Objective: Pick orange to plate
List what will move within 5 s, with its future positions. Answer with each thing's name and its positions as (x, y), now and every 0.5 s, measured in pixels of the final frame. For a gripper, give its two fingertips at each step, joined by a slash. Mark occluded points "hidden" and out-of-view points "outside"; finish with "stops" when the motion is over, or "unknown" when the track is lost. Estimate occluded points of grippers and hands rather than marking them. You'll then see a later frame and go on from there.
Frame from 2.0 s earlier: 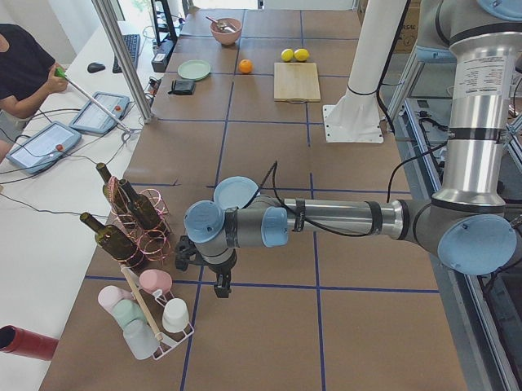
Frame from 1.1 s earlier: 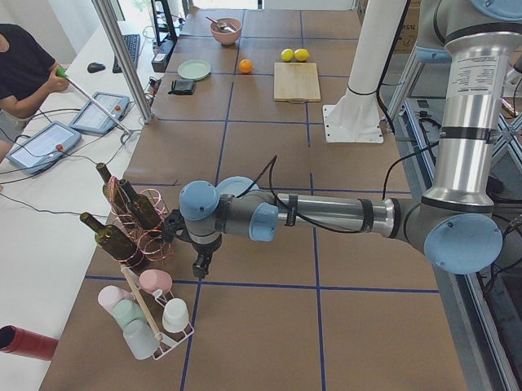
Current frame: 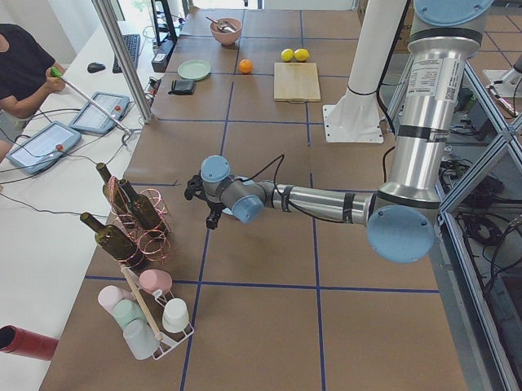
light blue plate: (236, 194) (236, 194) (236, 194) (236, 194) (236, 192) (237, 163) (239, 134) (241, 120) (244, 119) stops
robot's left gripper: (215, 226)/(225, 206) (223, 223)/(229, 204) (230, 220)/(234, 207) (232, 217)/(235, 210) (234, 209)/(234, 208) (232, 192)/(232, 191) (230, 151)/(230, 150) (245, 131)/(245, 131) (246, 131)/(246, 130) (248, 130)/(246, 124) (246, 129)/(244, 111)
robot's right gripper: (245, 6)/(244, 1) (243, 9)/(243, 4) (243, 11)/(243, 6) (242, 11)/(242, 7) (242, 11)/(242, 6) (241, 14)/(242, 9) (242, 27)/(243, 22) (244, 43)/(246, 37) (246, 47)/(247, 41) (247, 53)/(248, 46) (243, 60)/(244, 52)

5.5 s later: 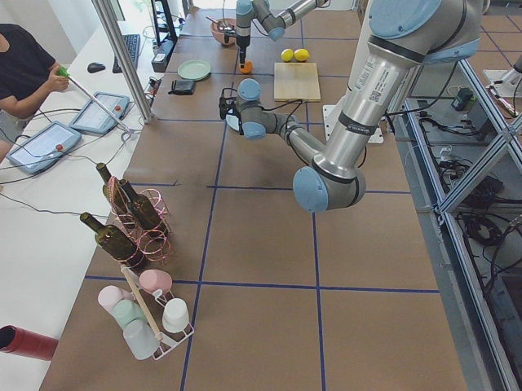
orange: (245, 66) (245, 66) (245, 65) (245, 65) (244, 70) (244, 85) (243, 100) (244, 108) (244, 114) (245, 118) (245, 118)
robot's left gripper: (241, 132)/(240, 113) (240, 132)/(240, 113) (240, 131)/(240, 113) (240, 130)/(239, 111) (232, 132)/(232, 113) (219, 157)/(227, 139) (210, 182)/(219, 162) (207, 194)/(215, 174) (203, 209)/(213, 189) (186, 238)/(201, 219) (191, 264)/(207, 240)
robot's right gripper: (242, 67)/(243, 58) (243, 69)/(244, 60) (244, 69)/(245, 60) (244, 69)/(245, 61) (241, 63)/(242, 57) (237, 70)/(239, 66) (240, 100)/(242, 93) (244, 115)/(246, 106) (241, 105)/(243, 94) (238, 57)/(238, 46) (240, 22)/(237, 13)

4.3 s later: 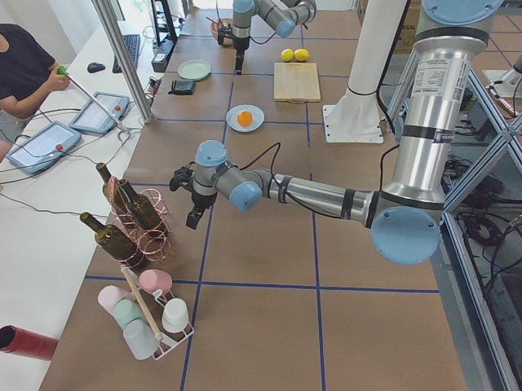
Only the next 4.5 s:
robot's left gripper: (193, 228)/(205, 210) (183, 257)/(200, 235) (211, 275)/(223, 248) (219, 282)/(229, 254) (220, 284)/(230, 255) (222, 285)/(232, 257) stops
robot's right gripper: (239, 73)/(240, 61) (238, 30)/(236, 20) (245, 9)/(242, 2) (250, 6)/(247, 1) (253, 4)/outside stops

